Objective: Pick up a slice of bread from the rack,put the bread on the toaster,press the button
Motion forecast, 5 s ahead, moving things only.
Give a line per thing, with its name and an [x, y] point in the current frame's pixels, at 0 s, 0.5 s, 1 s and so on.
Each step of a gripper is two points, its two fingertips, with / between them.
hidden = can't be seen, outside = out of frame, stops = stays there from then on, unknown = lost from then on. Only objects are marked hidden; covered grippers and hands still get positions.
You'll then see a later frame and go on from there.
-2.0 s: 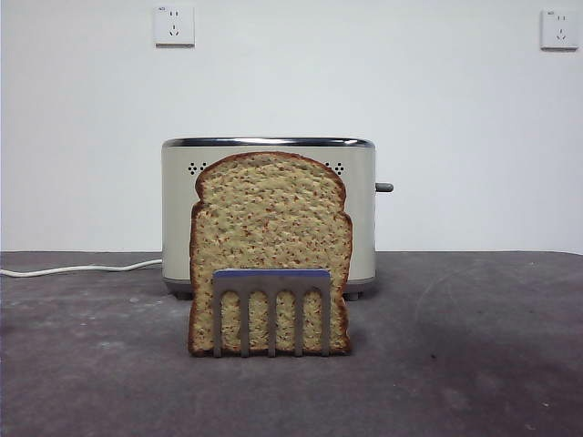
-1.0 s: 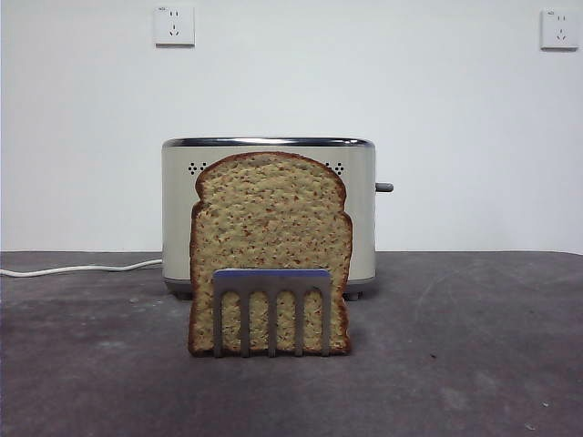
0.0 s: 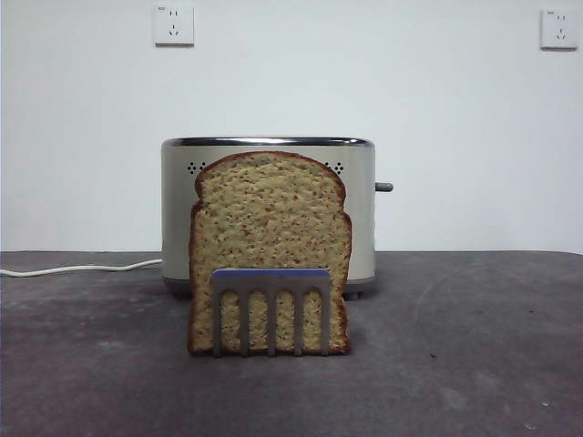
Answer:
slice of seeded bread: [271, 256] [271, 256] [270, 256] [274, 205] [284, 72] [265, 18] [258, 58] [260, 104] [264, 148] [267, 155] [267, 155]
left gripper: outside [279, 174]/[275, 170] [277, 192]/[276, 186] [280, 188]/[279, 185] outside outside [265, 45]/[265, 48] [264, 66]/[264, 69] [275, 83]/[275, 87] outside outside
right gripper: outside outside outside outside outside outside outside outside outside [440, 49]/[442, 53] [402, 129]/[404, 131]

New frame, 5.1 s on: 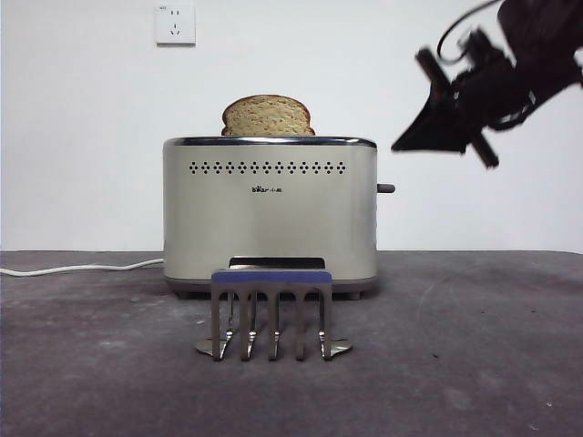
slice of seeded bread: [267, 155] [267, 156] [267, 190] [267, 190] [267, 179] [266, 147] [263, 155] stops
gray toaster lever: [384, 188] [384, 189] [385, 227] [385, 227] [385, 216] [385, 186] stops
right gripper: [393, 147]/[394, 149] [383, 180]/[385, 181] [376, 218]/[378, 218] [375, 218]/[377, 218] [379, 201]/[381, 202] [389, 151]/[391, 153] outside outside outside outside outside

